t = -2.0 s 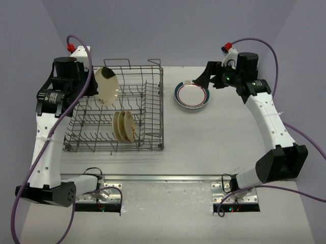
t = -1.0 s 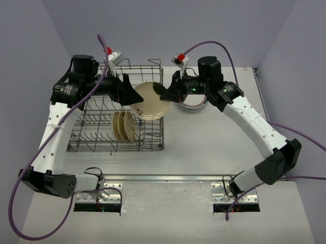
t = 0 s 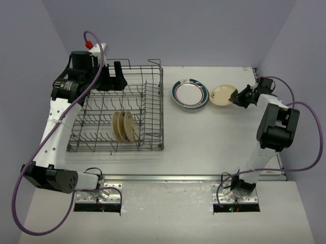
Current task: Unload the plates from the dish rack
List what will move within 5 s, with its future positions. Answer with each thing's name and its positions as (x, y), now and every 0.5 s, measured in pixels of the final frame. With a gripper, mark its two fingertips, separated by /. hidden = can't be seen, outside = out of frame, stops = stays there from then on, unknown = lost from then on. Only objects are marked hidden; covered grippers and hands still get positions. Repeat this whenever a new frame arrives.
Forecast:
cream plate with dark patch: (119, 127) (119, 127) (119, 127) (119, 127) (119, 127) (119, 127) (119, 127) (119, 127) (118, 126) (114, 122) (120, 100)
robot's left gripper: (108, 81)/(126, 83) (107, 84)/(126, 86) (103, 86)/(123, 88) (102, 104)/(118, 105) (107, 118)/(117, 118) (109, 119)/(120, 119) (108, 113)/(118, 113) (109, 117)/(115, 117) (113, 123)/(117, 123) (111, 119)/(113, 119) (105, 90)/(106, 91)
robot's right gripper: (230, 100)/(230, 100) (230, 99)/(230, 99) (230, 96)/(238, 104) (234, 97)/(246, 104) (226, 83)/(244, 86) (225, 85)/(242, 88) (225, 85)/(242, 88) (224, 85)/(241, 88) (224, 85)/(241, 88) (224, 85)/(241, 88) (211, 86)/(226, 87)

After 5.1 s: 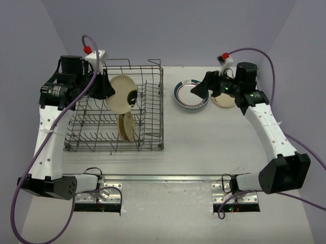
cream plate with dark patch: (121, 94) (143, 107) (158, 104) (212, 89) (227, 91) (226, 95) stops
tan plate with small motifs: (124, 127) (124, 127) (124, 127) (124, 127) (124, 127) (124, 127) (124, 127) (124, 127) (123, 124) (121, 111) (130, 96)
robot's left gripper: (114, 91)/(115, 91) (138, 103)/(139, 104) (134, 99)/(145, 107) (120, 91)/(137, 96) (115, 91)/(133, 95) (113, 94)/(131, 98) (115, 113)/(122, 115) (116, 121)/(120, 122) (118, 122)/(120, 122) (114, 106)/(115, 106) (124, 90)/(124, 91)
robot's right gripper: (191, 90)/(202, 87) (159, 104)/(163, 98) (164, 102)/(164, 102) (229, 95)/(229, 95) (234, 99)/(234, 99) (230, 93)/(236, 105) (232, 81)/(245, 89) (225, 86)/(240, 91) (225, 86)/(240, 91) (225, 85)/(240, 90) (187, 89)/(198, 84)

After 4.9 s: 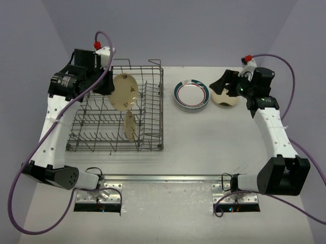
tan plate with small motifs: (123, 92) (148, 106) (168, 105) (215, 90) (226, 93) (226, 96) stops
tan plate with small motifs: (130, 126) (130, 126) (130, 126) (130, 126) (130, 126) (130, 126) (130, 126) (130, 126) (130, 126) (130, 126) (128, 116)
robot's left gripper: (115, 88)/(115, 88) (138, 100)/(139, 100) (144, 102)/(144, 102) (128, 87)/(145, 95) (115, 80)/(135, 85) (113, 84)/(133, 89) (115, 105)/(132, 108) (123, 122)/(135, 124) (129, 127)/(139, 128) (129, 128)/(134, 129) (125, 118)/(127, 118)
robot's right gripper: (210, 85)/(223, 86) (167, 92)/(174, 81) (161, 103)/(161, 103) (217, 84)/(217, 84) (233, 99)/(233, 99) (230, 91)/(236, 100) (242, 90)/(256, 98) (238, 94)/(254, 100) (237, 94)/(253, 100) stops

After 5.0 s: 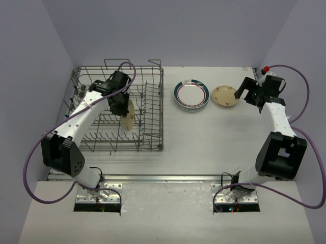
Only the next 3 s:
tan plate with small motifs: (128, 115) (125, 84) (151, 97) (158, 98) (179, 91) (225, 87) (228, 93)
robot's left gripper: (124, 116)/(126, 116) (120, 85)/(122, 85) (148, 97)/(148, 98) (153, 100)/(153, 101) (133, 89)/(145, 94) (119, 87)/(133, 89) (119, 91)/(133, 93)
robot's right gripper: (236, 93)/(251, 100) (212, 87)/(226, 87) (179, 88)/(187, 79) (171, 91)/(172, 89) (202, 78)/(202, 78) (239, 95)/(239, 95) (239, 95)/(239, 95)

